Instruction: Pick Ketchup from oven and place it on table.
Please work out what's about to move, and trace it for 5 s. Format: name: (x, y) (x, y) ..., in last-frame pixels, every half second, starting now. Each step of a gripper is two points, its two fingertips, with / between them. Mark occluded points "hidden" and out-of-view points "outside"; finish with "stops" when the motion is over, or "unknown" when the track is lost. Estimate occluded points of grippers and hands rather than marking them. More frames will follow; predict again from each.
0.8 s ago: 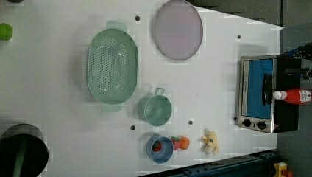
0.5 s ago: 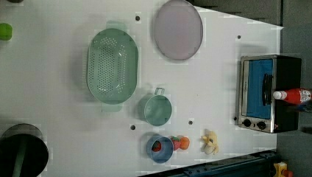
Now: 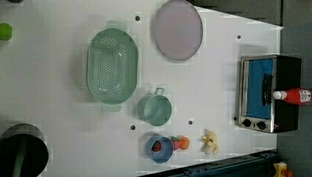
red ketchup bottle: (294, 96) (294, 96) (294, 96) (294, 96) (294, 96) (294, 96) (298, 91) hidden hidden (286, 66) (249, 80)
black robot gripper: outside outside (306, 92)/(308, 105) (308, 86)/(307, 105) (300, 85)/(299, 107) (296, 86)/(296, 106) (302, 84)/(301, 101) outside outside (284, 54)/(297, 76) (247, 69)/(259, 87)

